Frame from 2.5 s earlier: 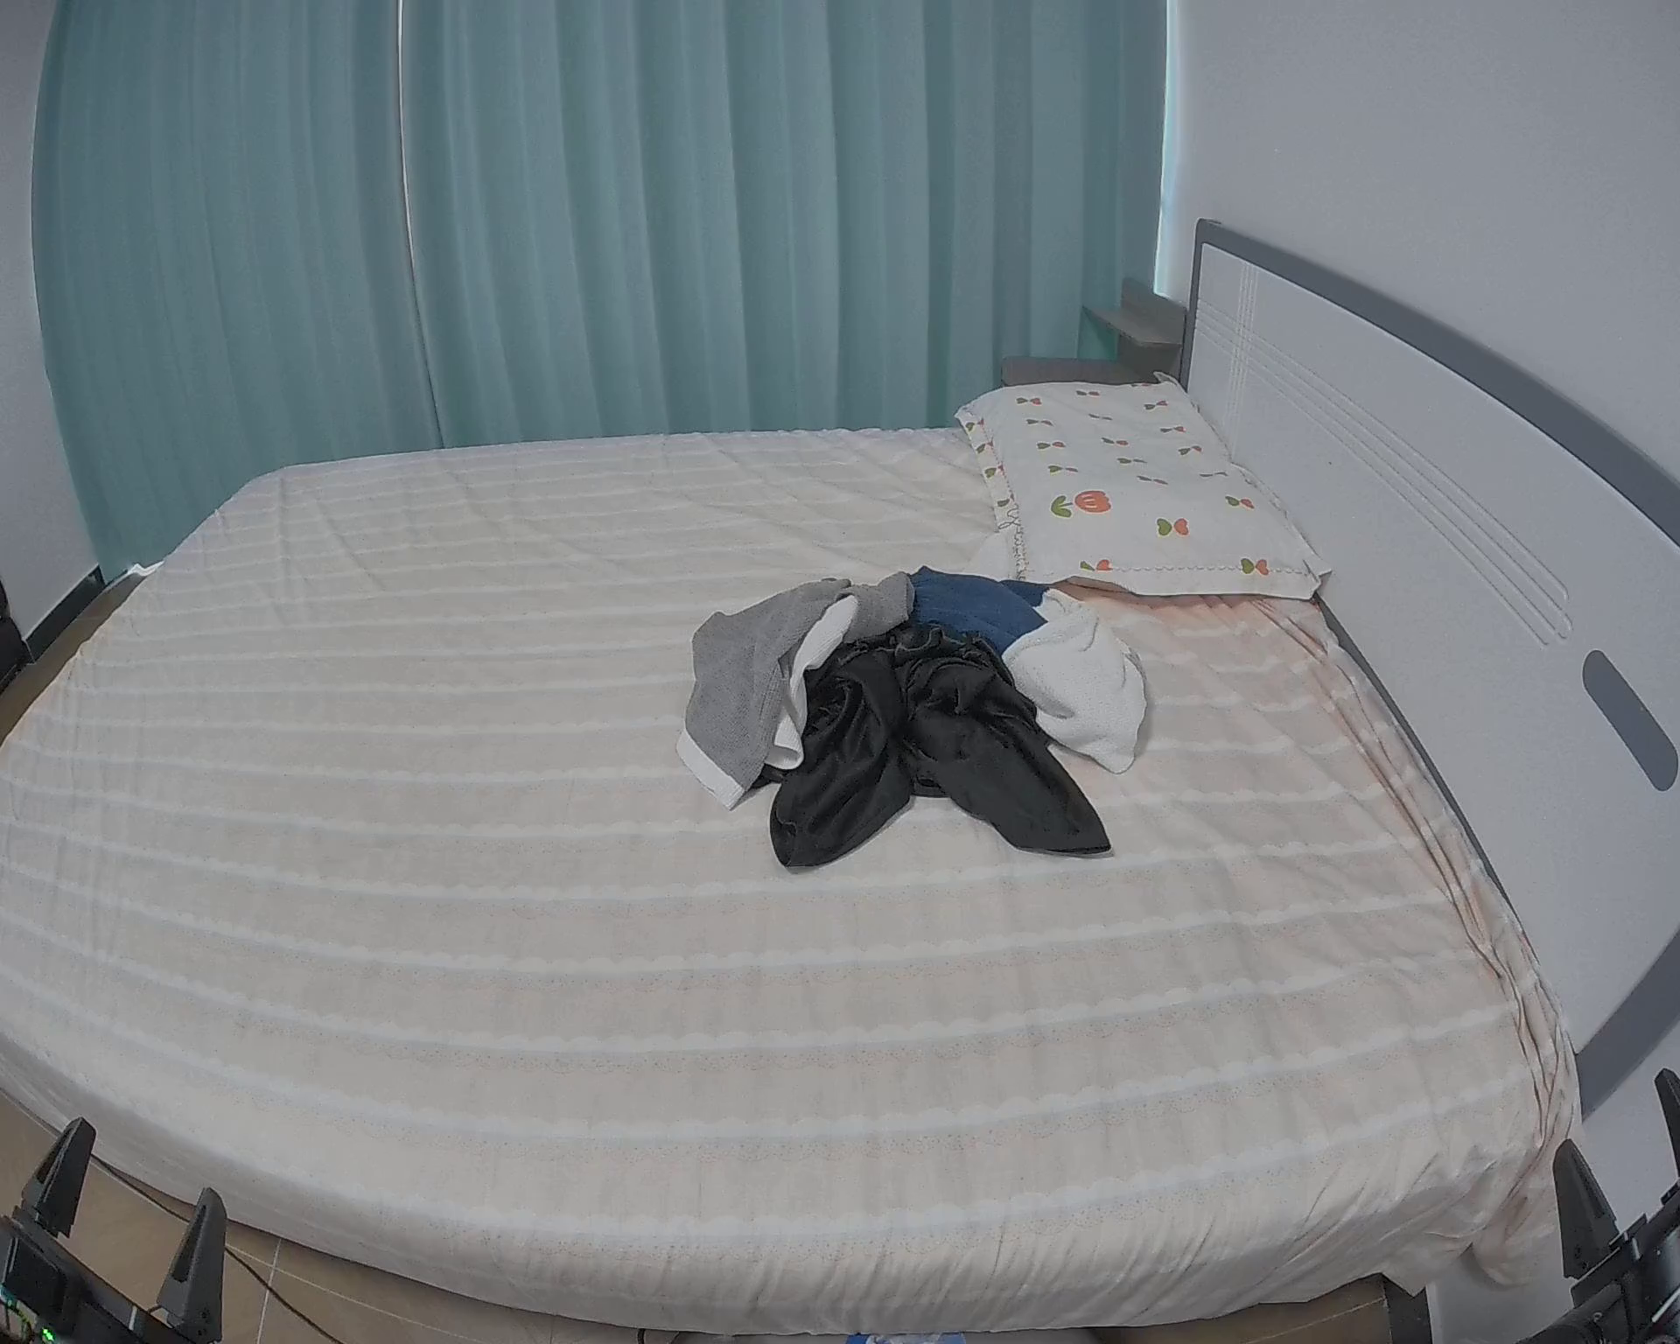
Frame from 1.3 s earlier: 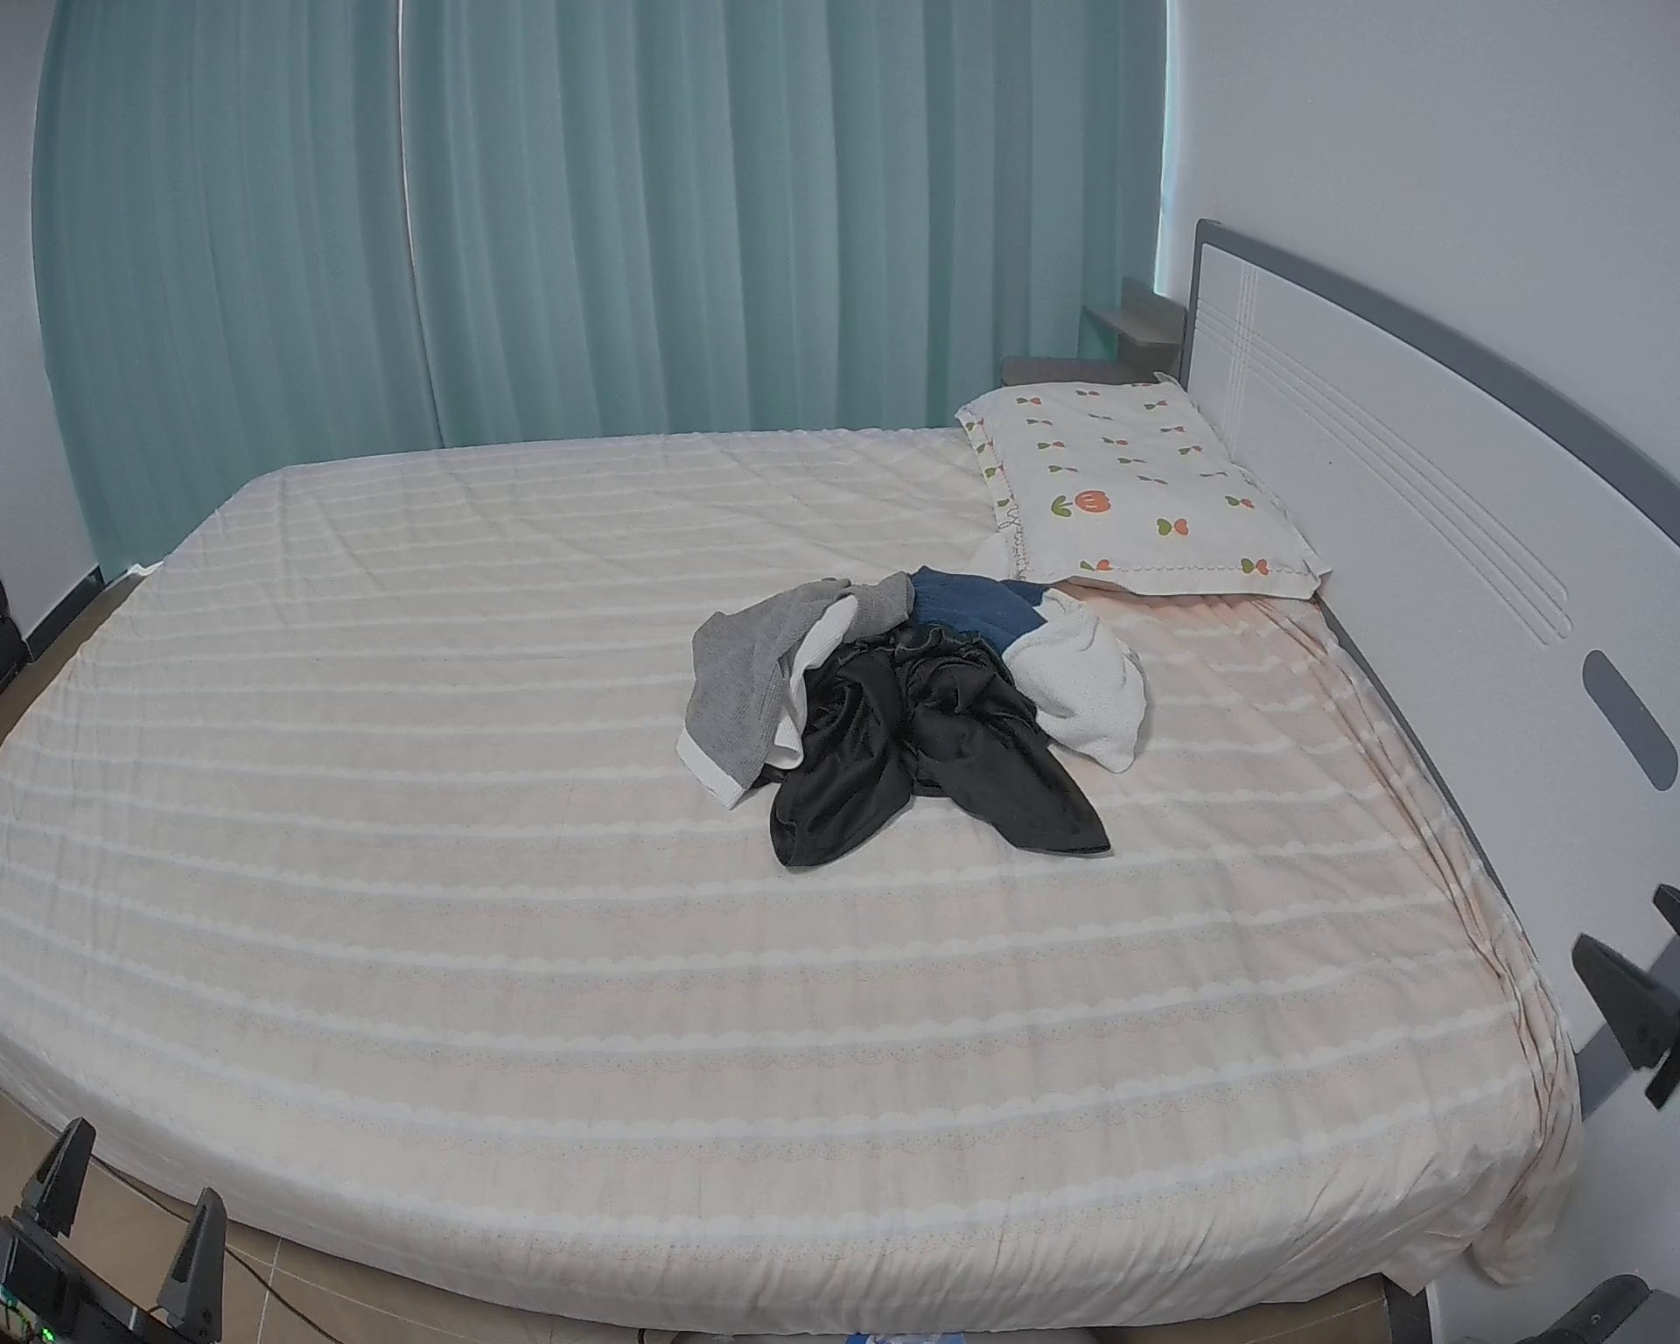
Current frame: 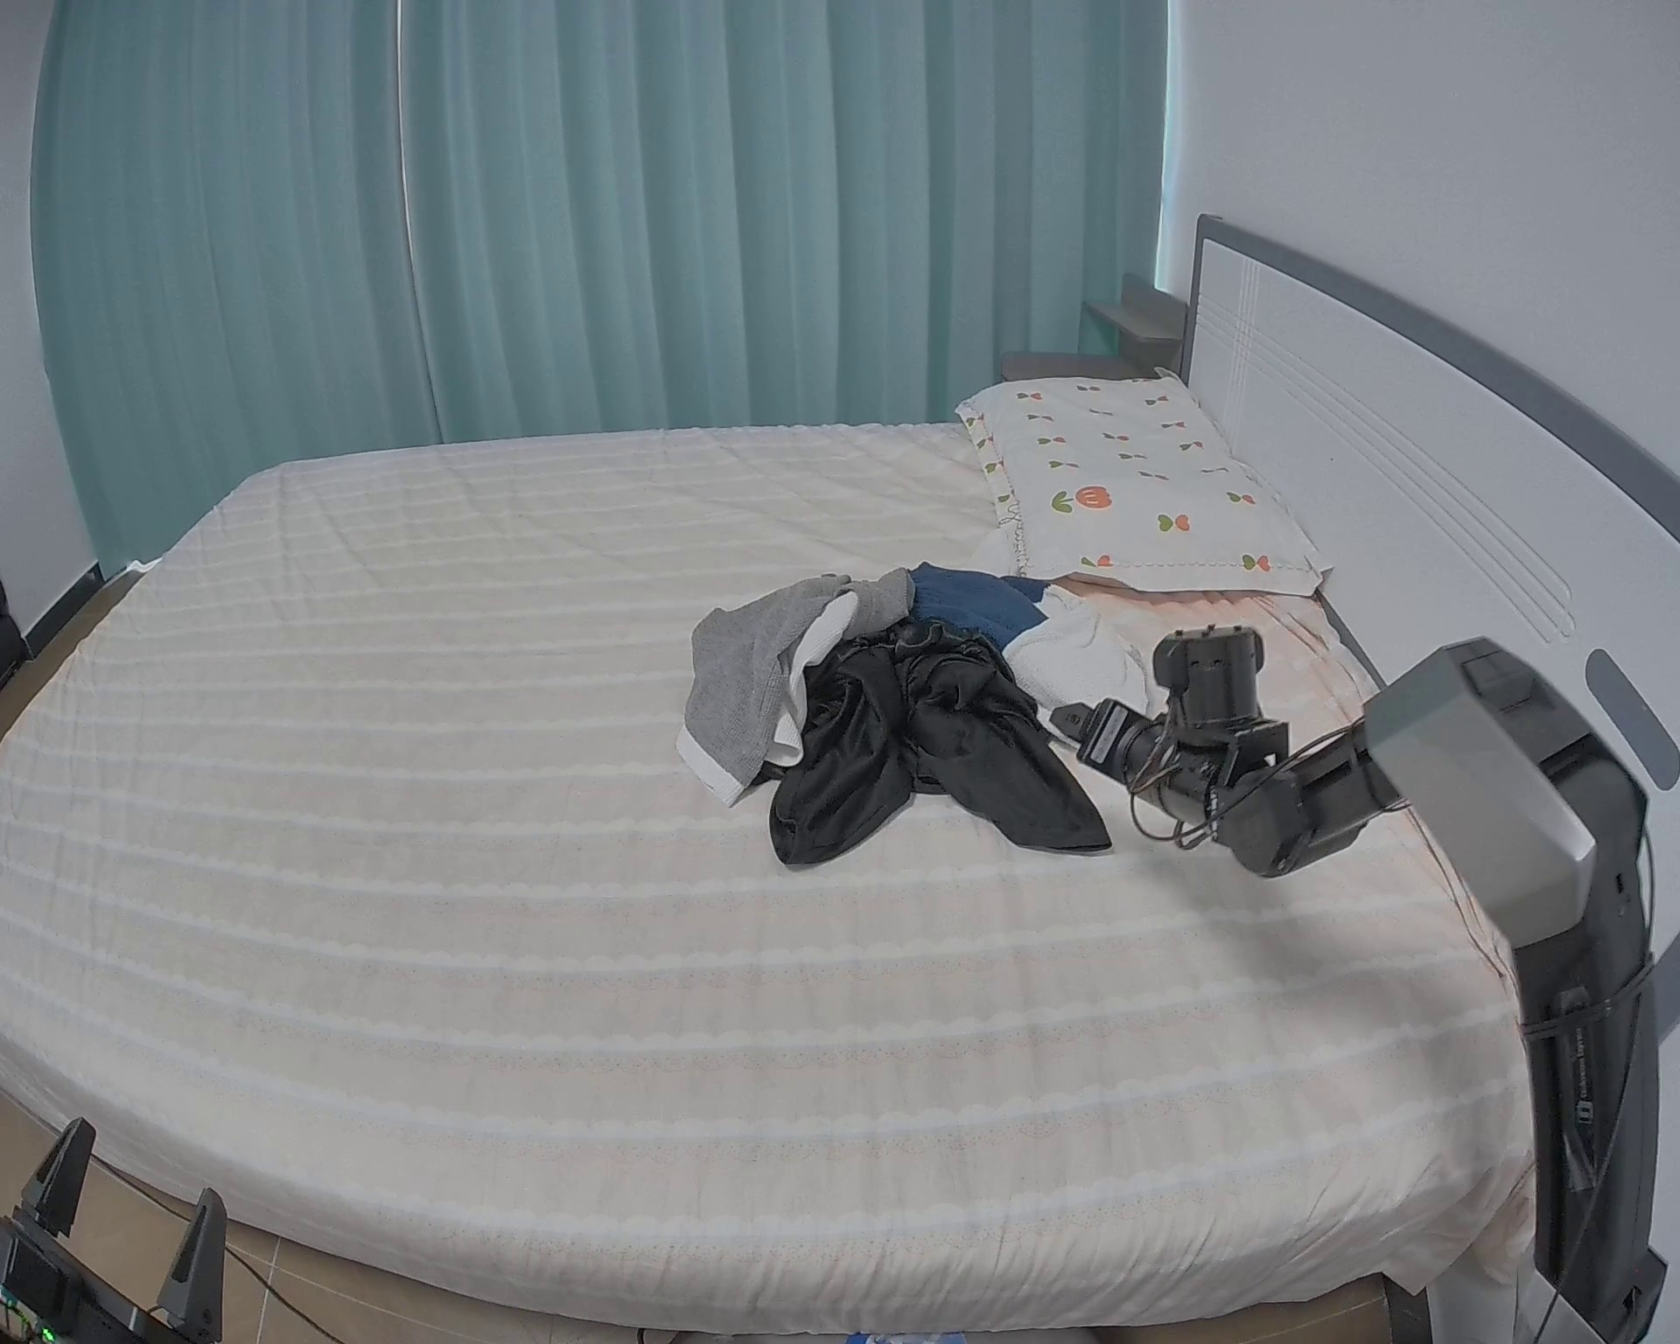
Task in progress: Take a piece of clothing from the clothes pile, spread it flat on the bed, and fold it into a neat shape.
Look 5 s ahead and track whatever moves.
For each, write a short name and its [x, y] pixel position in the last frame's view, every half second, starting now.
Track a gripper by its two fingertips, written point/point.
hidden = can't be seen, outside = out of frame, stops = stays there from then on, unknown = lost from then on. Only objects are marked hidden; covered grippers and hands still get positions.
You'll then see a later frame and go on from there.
black T-shirt: [924, 746] [924, 746] [924, 746] [925, 748] [927, 751] [963, 806] [1021, 861] [1016, 864] [1001, 869] stops
robot's left gripper: [89, 1123]/[210, 1192] [89, 1123]/[210, 1192] [89, 1123]/[210, 1192] [89, 1123]/[210, 1192] [89, 1124]/[210, 1192] [89, 1123]/[210, 1192] [94, 1124]/[218, 1199] [17, 1007]/[131, 1127] [225, 935]/[354, 1057] [569, 945]/[725, 1035] [735, 857]/[893, 906]
robot's right gripper: [1065, 707]/[1152, 758] [1044, 773]/[1124, 822] [1039, 779]/[1108, 823] [1074, 798]/[1079, 801] [1096, 851]/[1101, 854] [1172, 944]/[1177, 947] [1231, 970]/[1234, 974] [1244, 905]/[1247, 909] [1226, 875]/[1229, 878] [1156, 802]/[1161, 804] [1127, 754]/[1131, 756]

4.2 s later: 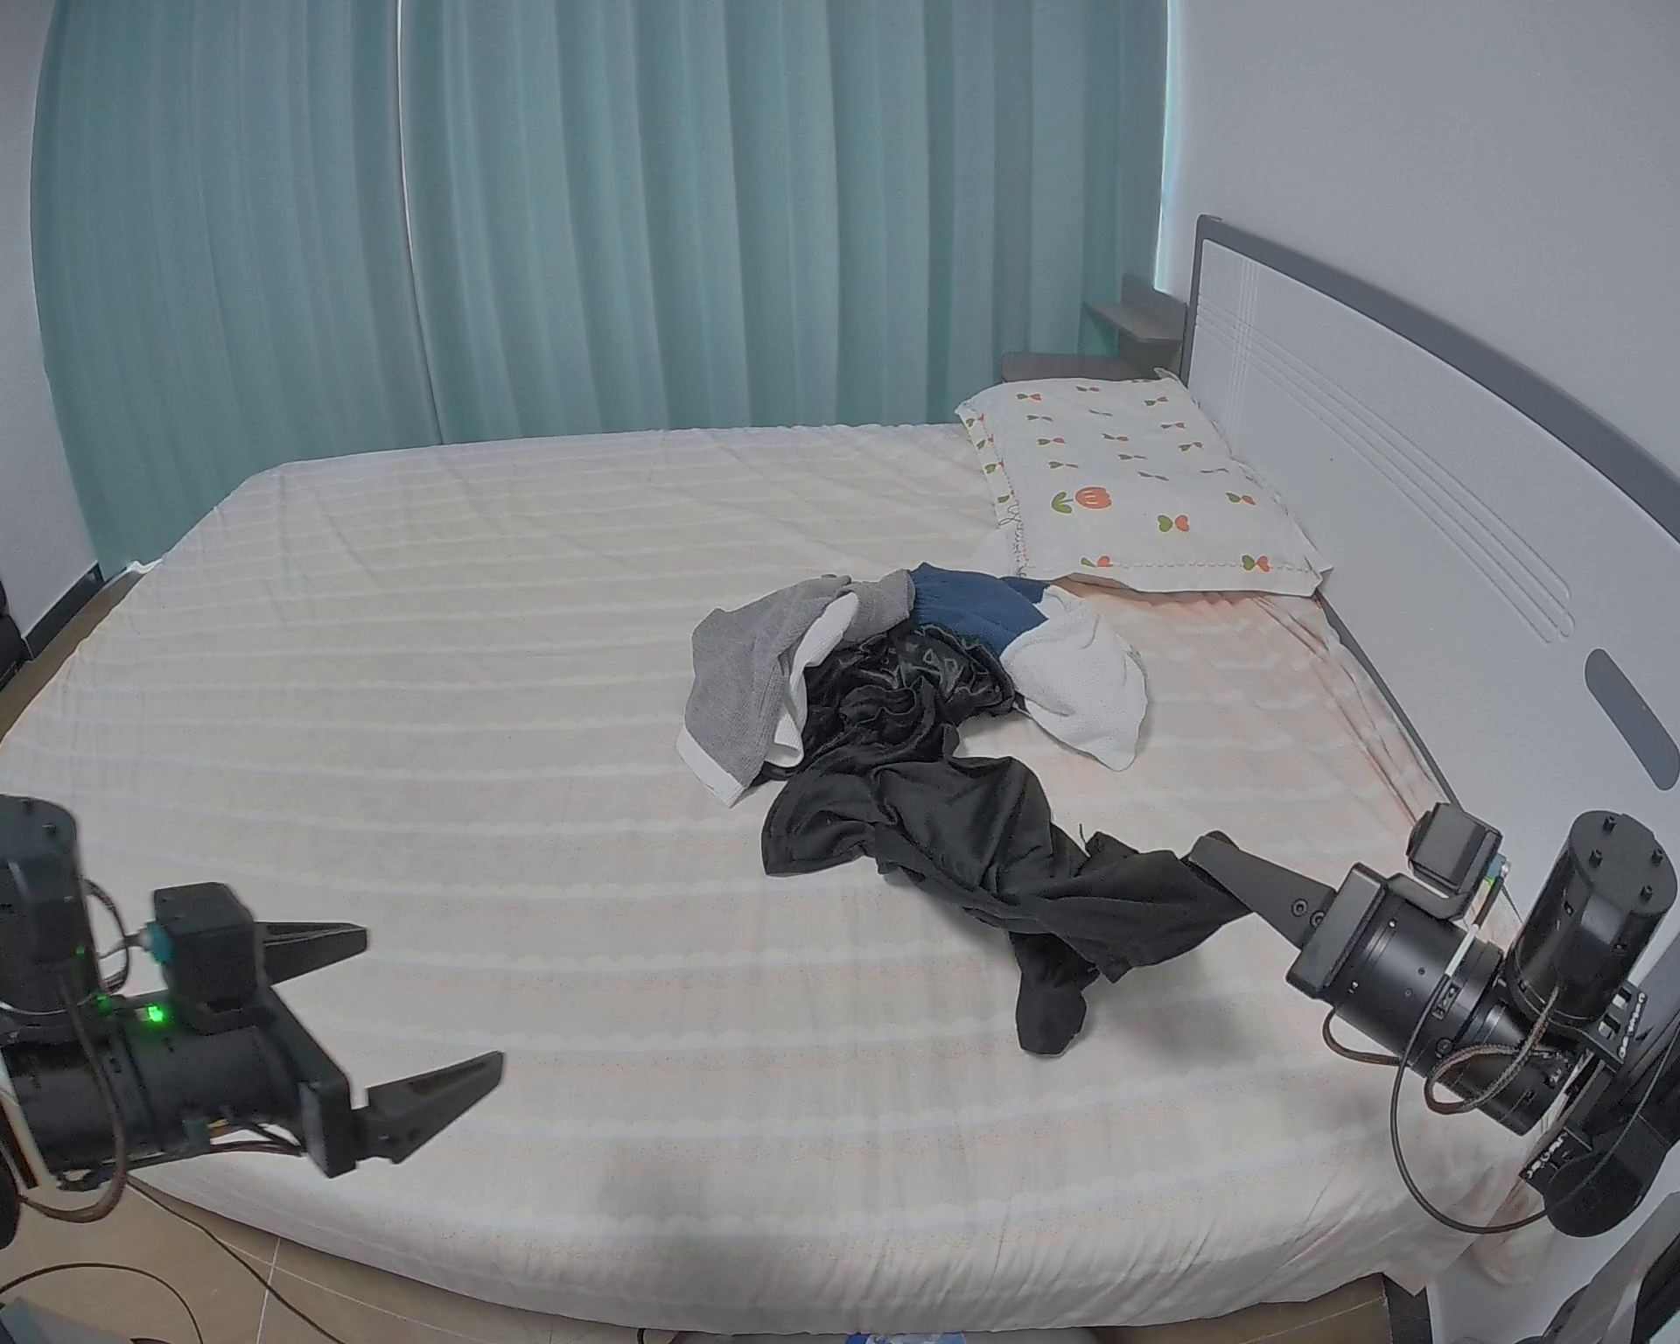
black T-shirt: [995, 871] [996, 876] [997, 881] [1005, 877] [1045, 840] [1079, 840] [1076, 856] [1026, 921] [962, 962] [898, 1003] [884, 980]
robot's left gripper: [358, 936]/[489, 1058] [649, 900]/[813, 967] [766, 869]/[918, 917] [810, 861]/[955, 905] [793, 842]/[928, 874] [780, 857]/[902, 874] [814, 882]/[836, 883] [772, 832]/[780, 831] [665, 845]/[673, 839] [638, 930]/[645, 924] [650, 940]/[657, 934]
robot's right gripper: [1210, 839]/[1213, 841] [1127, 781]/[1132, 783] [1137, 736]/[1142, 738] [1126, 720]/[1130, 721] [1211, 570]/[1212, 573] [1291, 497]/[1292, 502] [1273, 535]/[1275, 538] [1230, 664]/[1233, 667] [1193, 721]/[1196, 726] [1152, 819]/[1155, 824] [1152, 827]/[1156, 832]

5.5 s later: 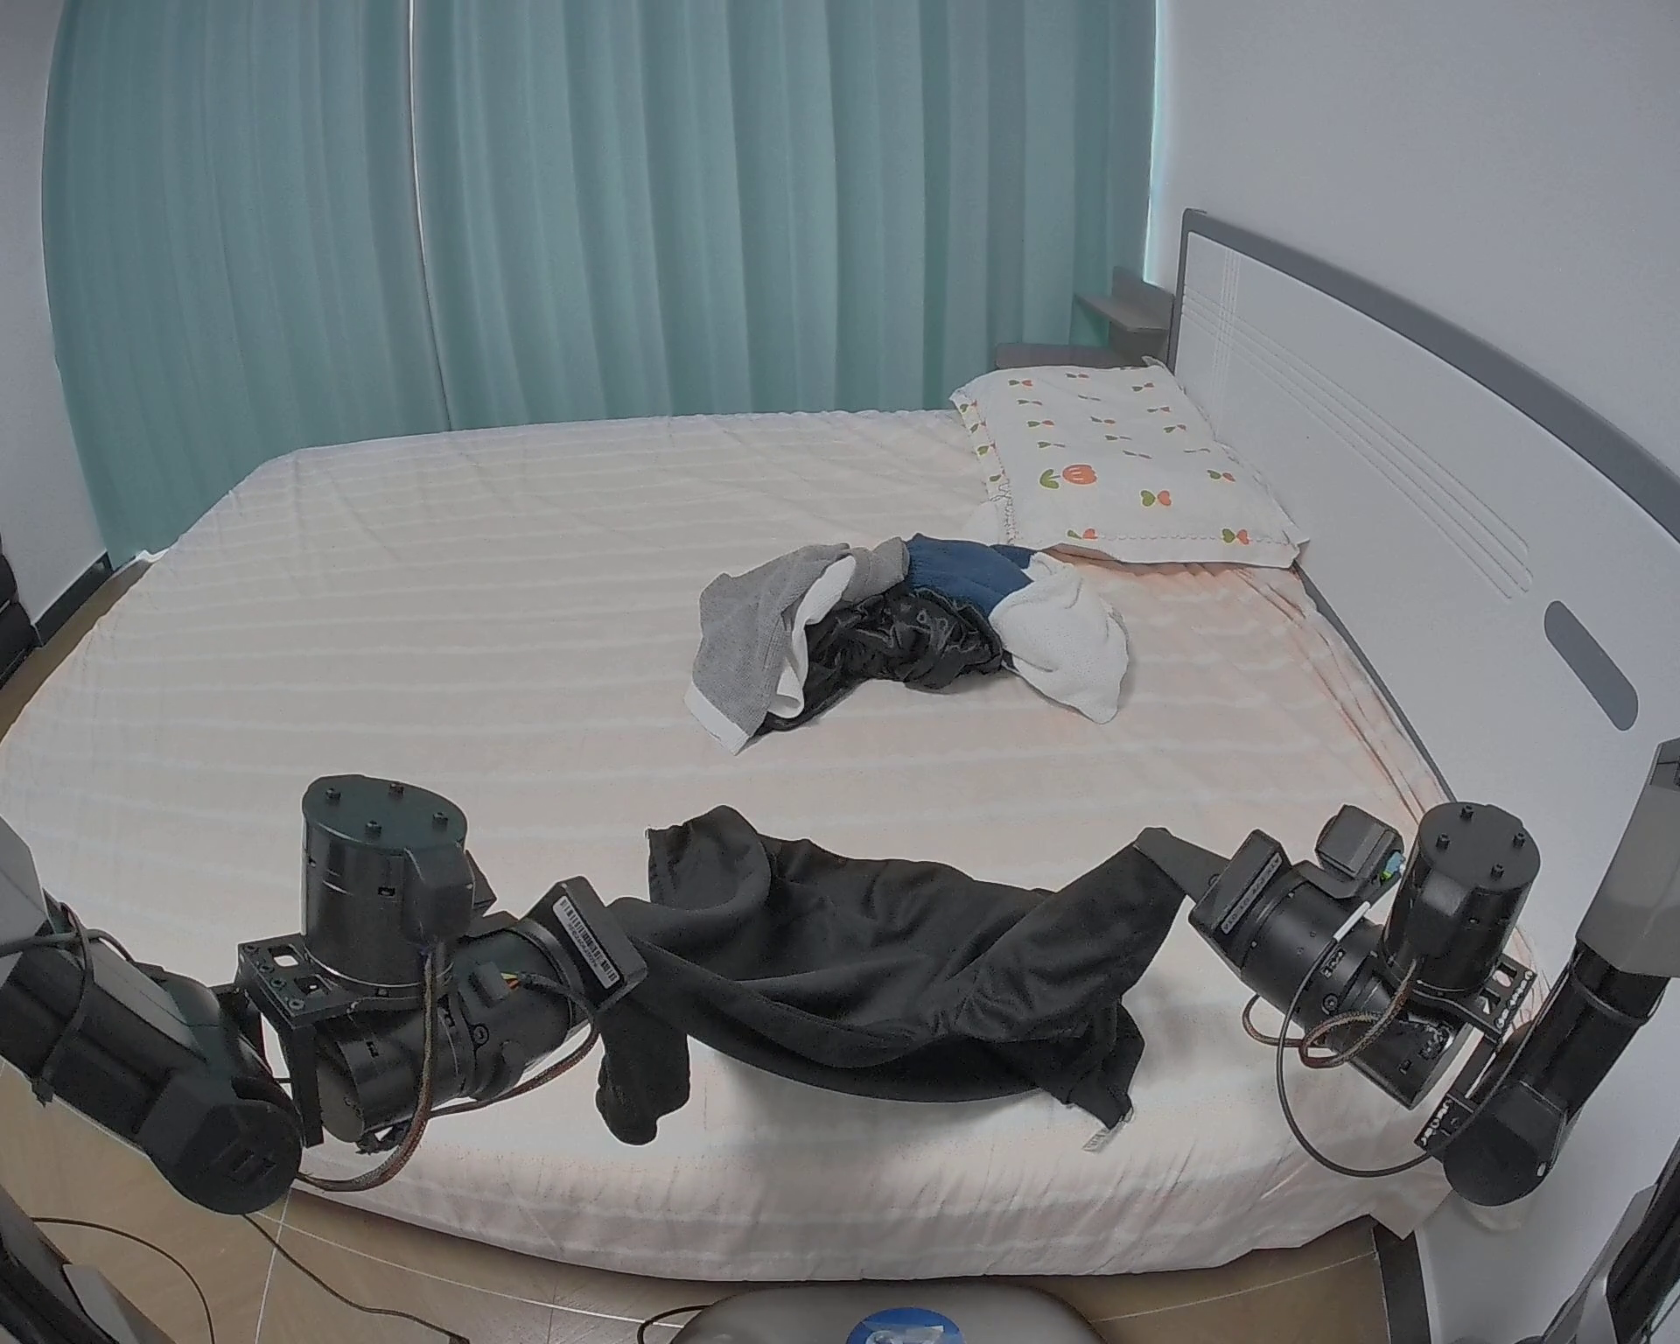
black T-shirt: [882, 974] [916, 979] [953, 990] [963, 1005] [992, 1005] [998, 1009] [998, 1014] [990, 1010] [993, 968] [983, 843] [964, 738]
robot's left gripper: [649, 939]/[655, 933] [649, 938]/[655, 932] [648, 935]/[655, 929] [641, 927]/[648, 922] [642, 919]/[649, 913] [637, 913]/[644, 907] [634, 922]/[641, 916] [657, 963]/[665, 957] [621, 901]/[629, 896] [518, 685]/[526, 676] [587, 620]/[593, 611]
robot's right gripper: [1153, 829]/[1157, 833] [1154, 825]/[1157, 830] [1168, 811]/[1171, 815] [1173, 798]/[1176, 803] [1187, 767]/[1191, 772] [1195, 759]/[1199, 764] [1195, 764]/[1198, 769] [1202, 794]/[1206, 798] [1318, 681]/[1320, 686] [1491, 331]/[1490, 341] [1417, 260]/[1420, 268]

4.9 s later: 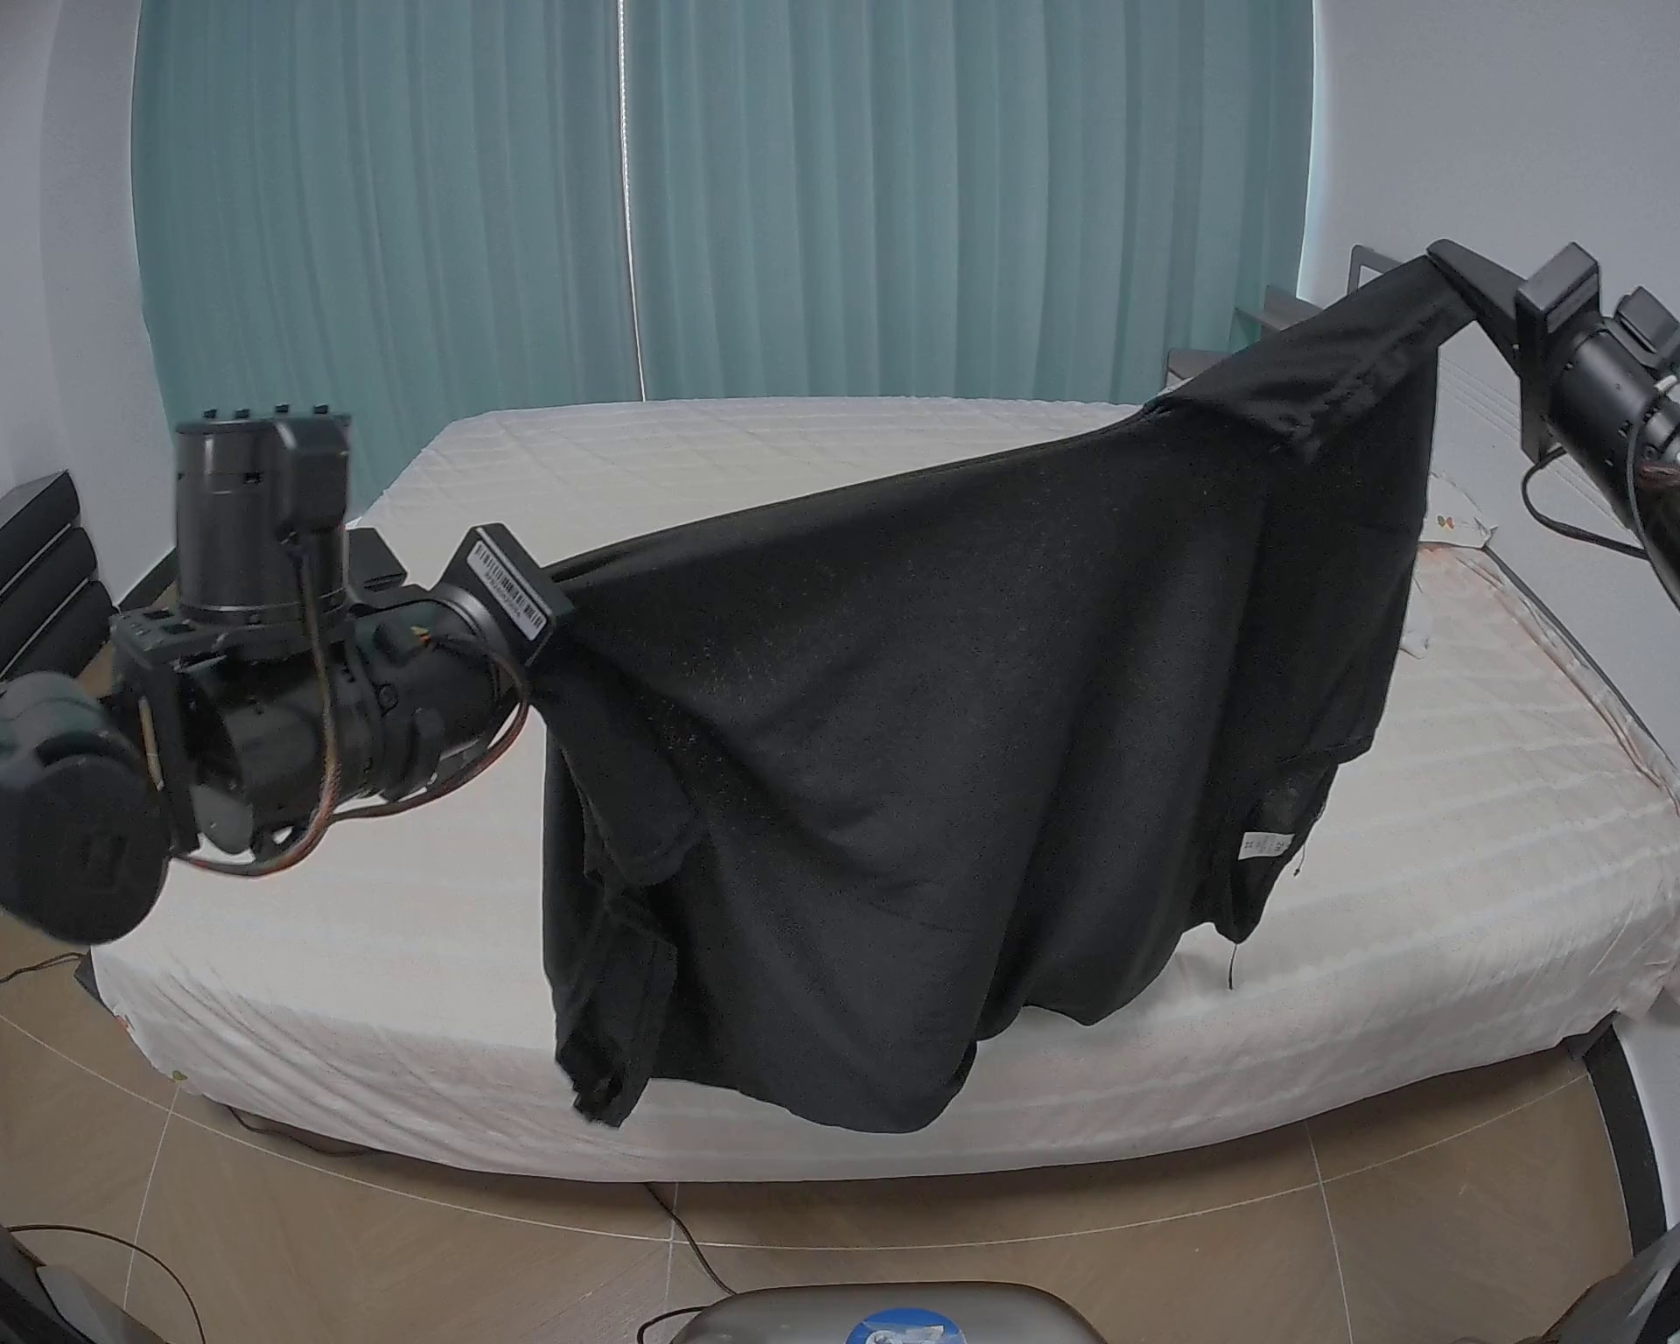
black T-shirt: [971, 727] [937, 780] [903, 900] [892, 945] [881, 989] [879, 1000] [877, 1001] [877, 1005] [877, 1005] [877, 1005] [879, 961]
robot's left gripper: [575, 627]/[582, 618] [608, 620]/[613, 612] [641, 694]/[645, 687] [644, 765]/[659, 745] [593, 828]/[660, 747] [554, 854]/[639, 787] [514, 847]/[607, 785] [515, 843]/[601, 768] [513, 939]/[597, 860] [515, 1052]/[594, 961] [517, 1087]/[591, 997]
robot's right gripper: [1445, 245]/[1448, 254] [1330, 335]/[1333, 342] [1226, 479]/[1230, 483] [1146, 594]/[1160, 607] [1116, 704]/[1192, 751] [1132, 801]/[1208, 842] [1145, 852]/[1220, 891] [1150, 906]/[1224, 942] [1170, 949]/[1245, 988] [1196, 983]/[1276, 1027] [1177, 1031]/[1259, 1074]

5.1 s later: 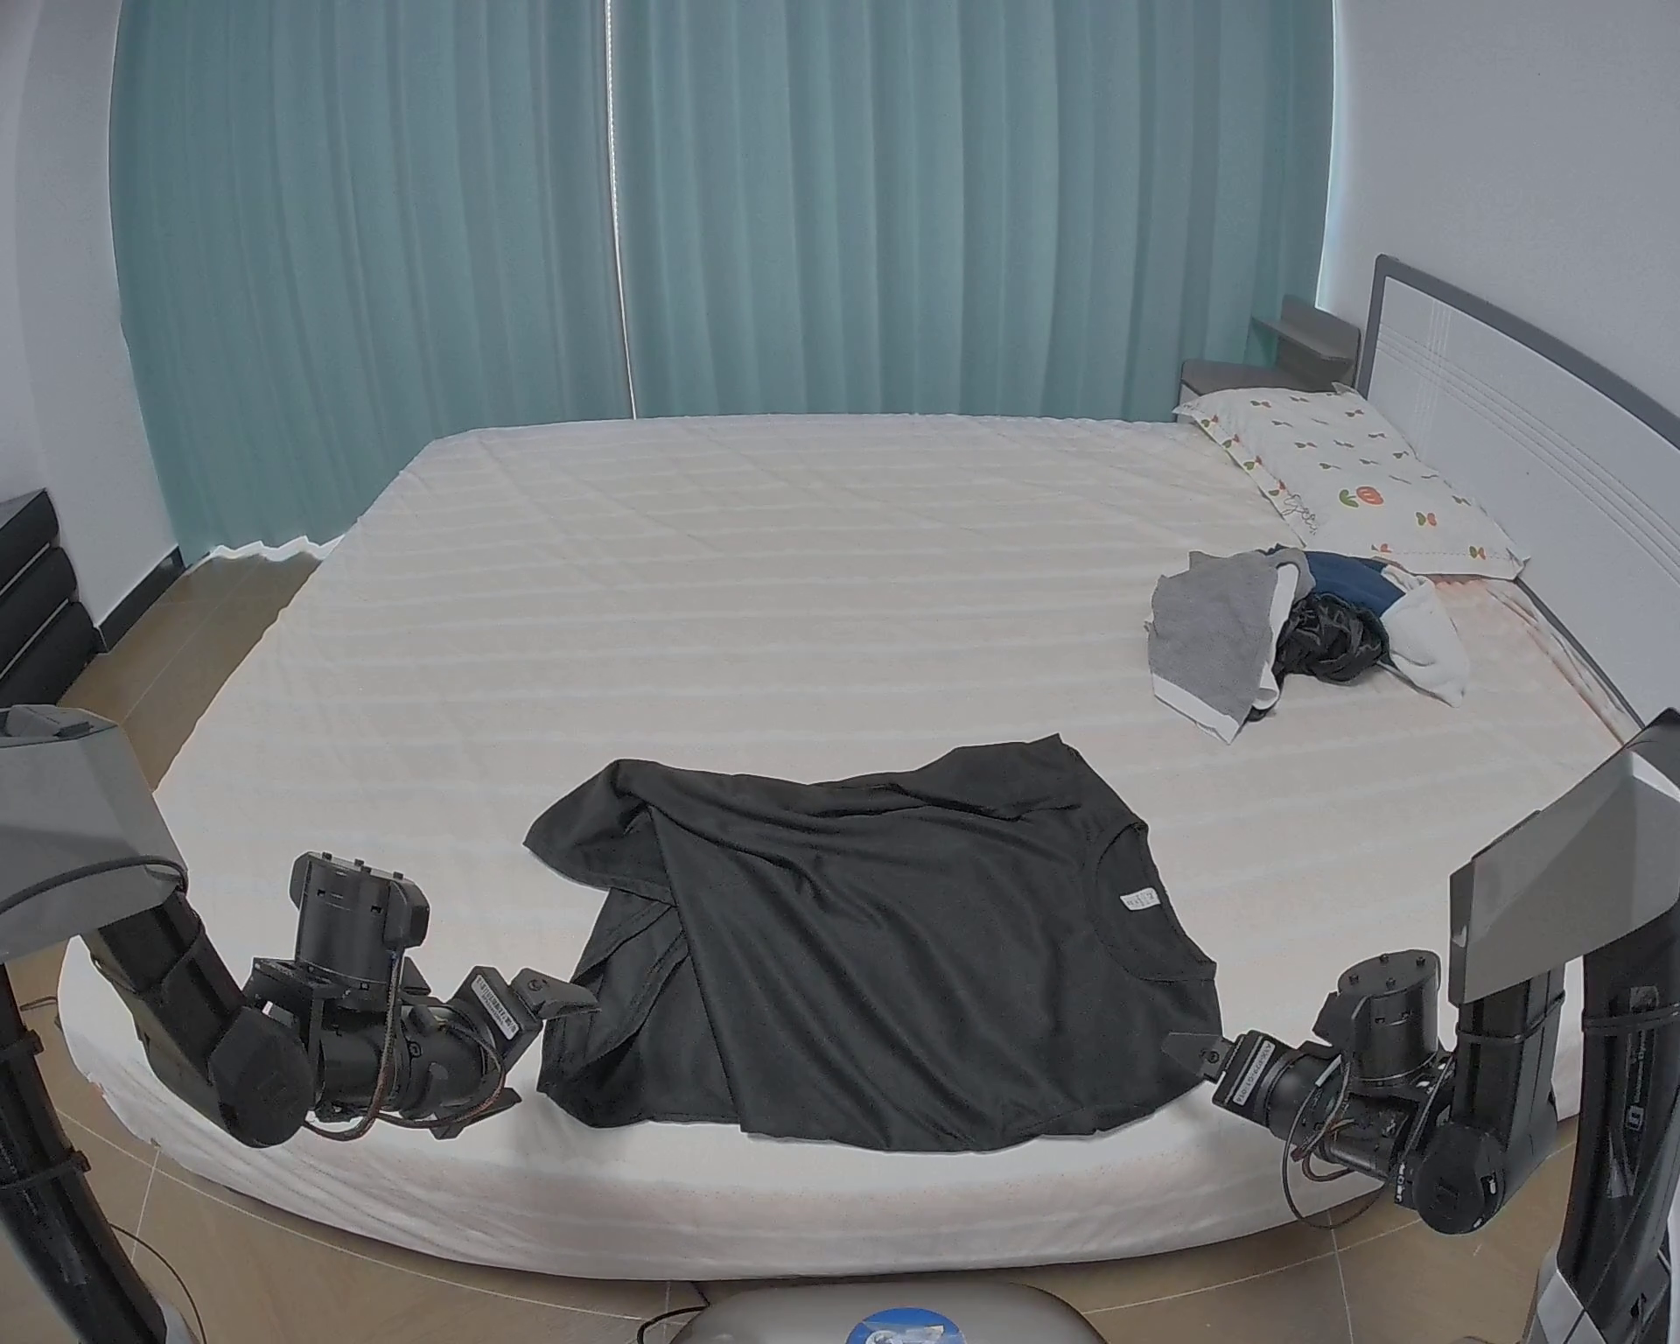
robot's left gripper: [517, 1090]/[591, 1001] [514, 1101]/[589, 1014] [518, 1089]/[592, 1001] [514, 1094]/[586, 1003] [507, 1084]/[577, 992] [504, 1073]/[575, 981] [504, 1060]/[580, 976] [529, 1067]/[622, 1007] [533, 1066]/[633, 1021] [528, 1073]/[534, 1071] [459, 1119]/[465, 1117]
robot's right gripper: [1176, 1032]/[1259, 1074] [1170, 1027]/[1252, 1069] [1154, 959]/[1240, 992] [1155, 986]/[1230, 1041] [1158, 1000]/[1225, 1039] [1188, 943]/[1192, 945] [1228, 931]/[1232, 934] [1237, 932]/[1242, 935] [1237, 942]/[1241, 945] [1239, 934]/[1243, 936] [1253, 914]/[1257, 917]

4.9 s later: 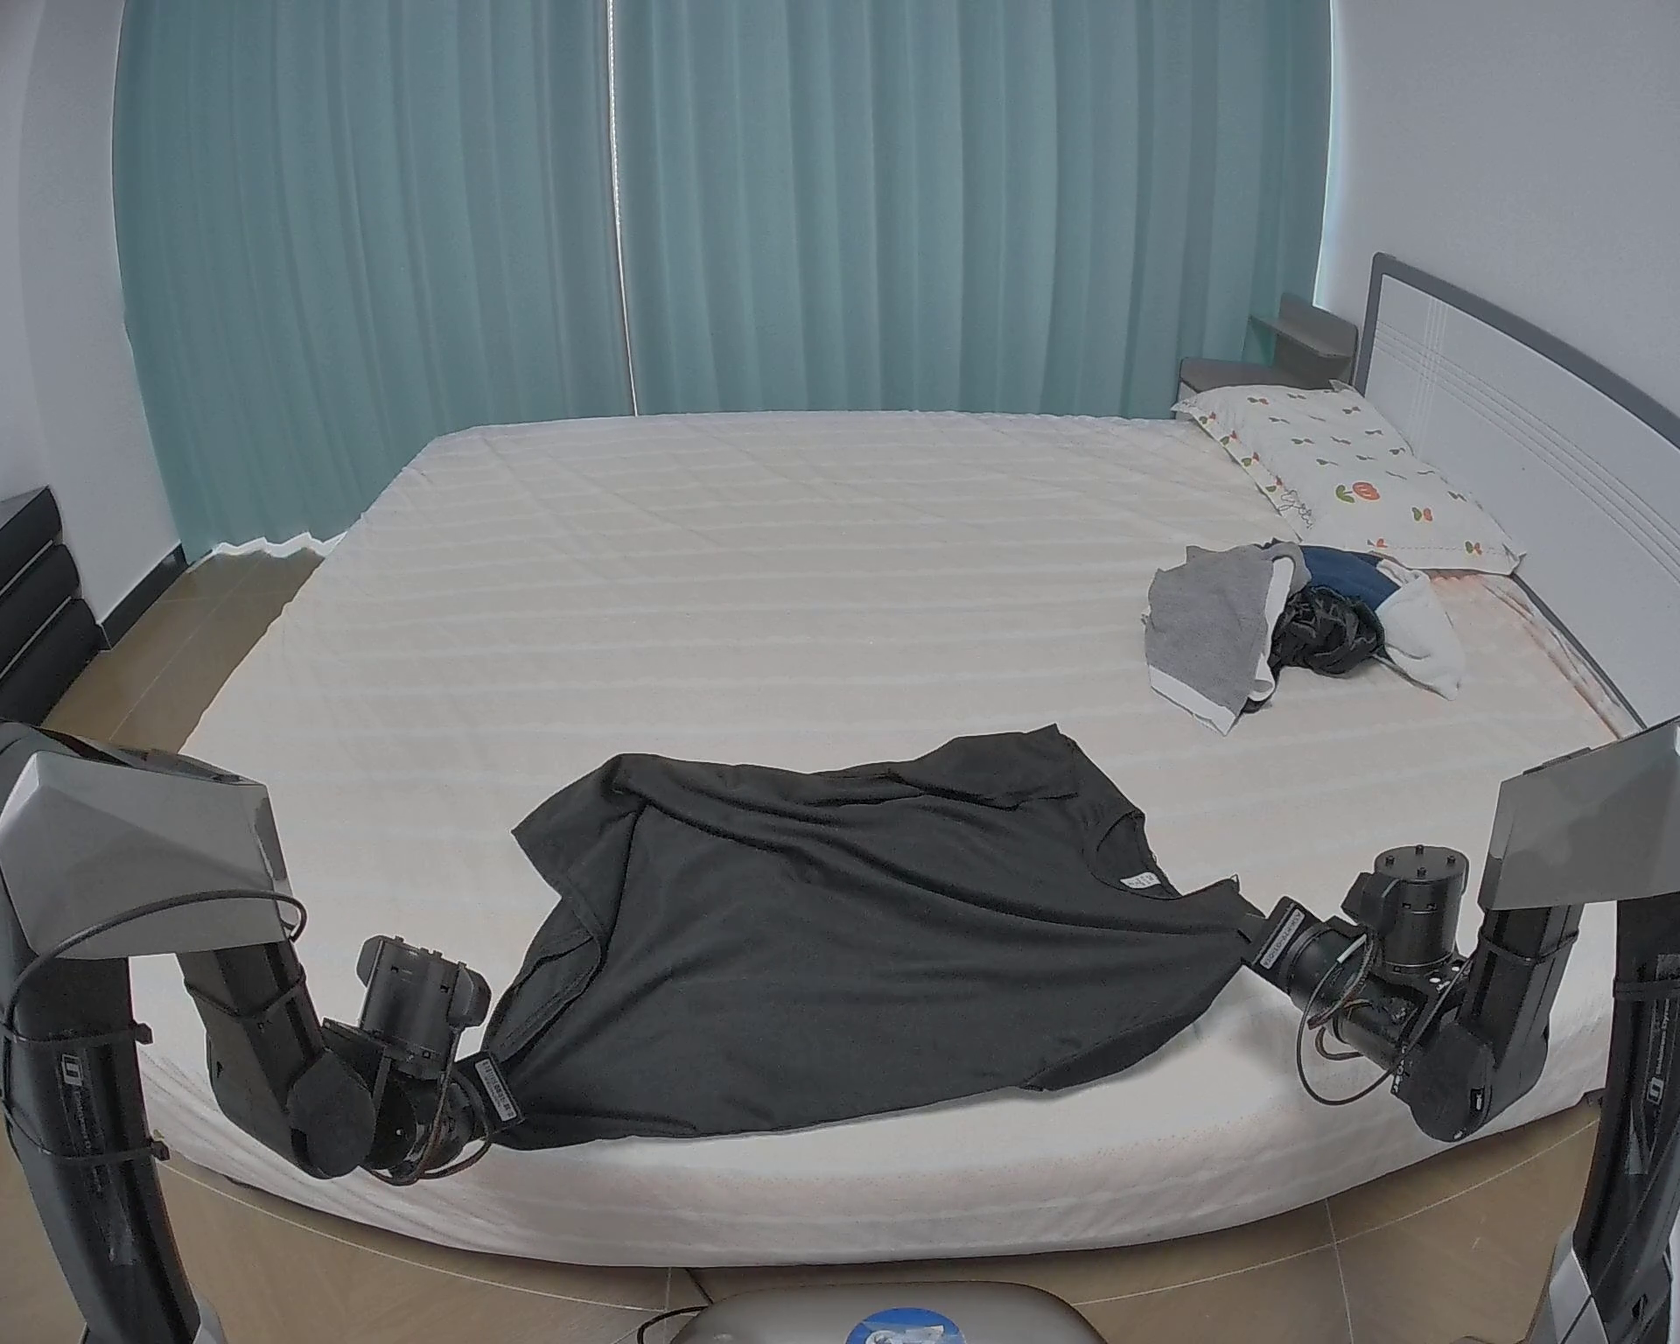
black T-shirt: [858, 940] [848, 924] [843, 885] [840, 878] [840, 877] [840, 877] [840, 877] [841, 878] [847, 892] [856, 925] [866, 957]
robot's left gripper: [471, 1106]/[477, 1103] [440, 1014]/[445, 1010] [438, 970]/[442, 965] [436, 965]/[439, 959] [437, 966]/[440, 961] [437, 965]/[439, 960] [437, 966]/[440, 960] [437, 965]/[440, 960] [437, 970]/[440, 964] [434, 1031]/[439, 1028] [428, 1125]/[434, 1123]
robot's right gripper: [1252, 915]/[1255, 918] [1231, 908]/[1235, 910] [1189, 817]/[1193, 820] [1117, 787]/[1175, 830] [1118, 844]/[1188, 887] [1102, 930]/[1117, 935] [1096, 919]/[1128, 930] [1053, 905]/[1126, 929] [1147, 937]/[1152, 939] [1243, 973]/[1247, 975] [1274, 1043]/[1279, 1044]

